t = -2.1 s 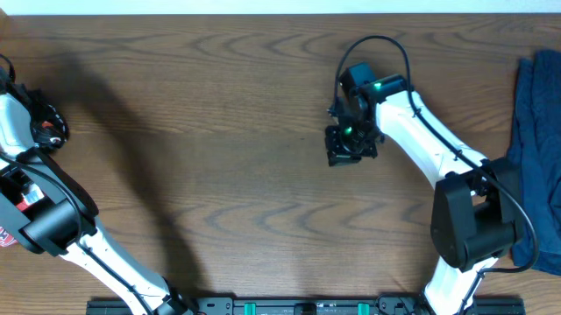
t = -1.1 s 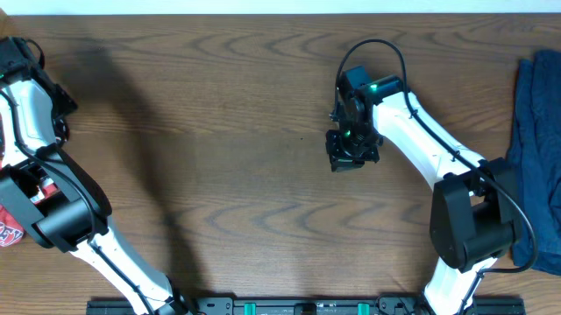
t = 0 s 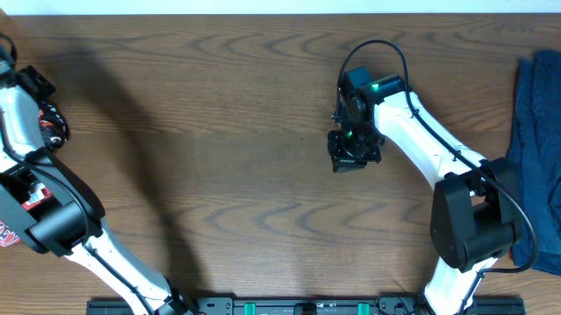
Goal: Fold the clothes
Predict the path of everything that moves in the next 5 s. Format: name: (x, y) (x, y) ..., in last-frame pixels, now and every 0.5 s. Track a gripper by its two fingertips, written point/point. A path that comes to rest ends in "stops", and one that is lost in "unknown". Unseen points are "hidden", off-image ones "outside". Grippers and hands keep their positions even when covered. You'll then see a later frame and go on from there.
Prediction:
robot's left gripper: outside/(31, 89) outside/(20, 51) outside/(9, 19) outside/(85, 108) (131, 137)/(200, 193) outside outside outside outside outside (61, 272)/outside
robot's right gripper: (336, 171)/(338, 171) (345, 162)/(345, 162) (389, 110)/(392, 110) (484, 139)/(497, 136) (540, 207)/(559, 205) outside outside stops

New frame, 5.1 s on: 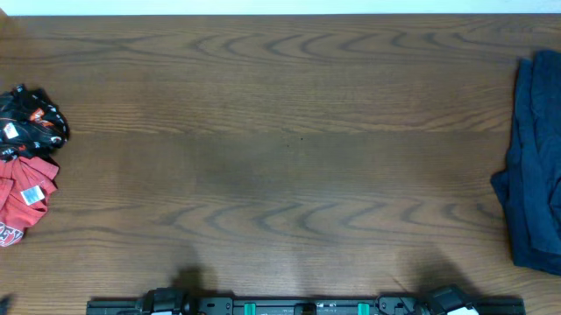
robot's left gripper: (20, 277)/outside outside/(117, 283) (87, 195)/(163, 200) (132, 173)/(189, 178) (153, 176)/(200, 179) stops
robot's right gripper: outside outside outside outside outside outside outside outside outside (545, 293)/outside (461, 214)/(530, 209)

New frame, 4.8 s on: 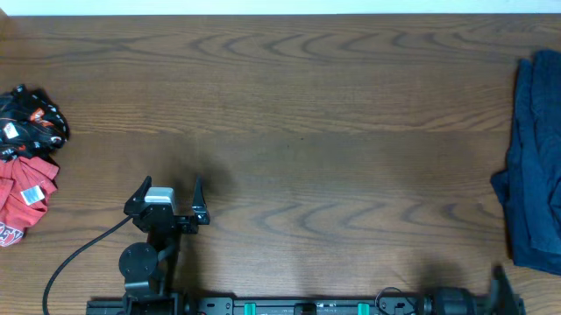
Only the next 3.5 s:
robot's right gripper: (502, 262)/outside (422, 195)/(477, 185) (401, 190)/(446, 181) stops

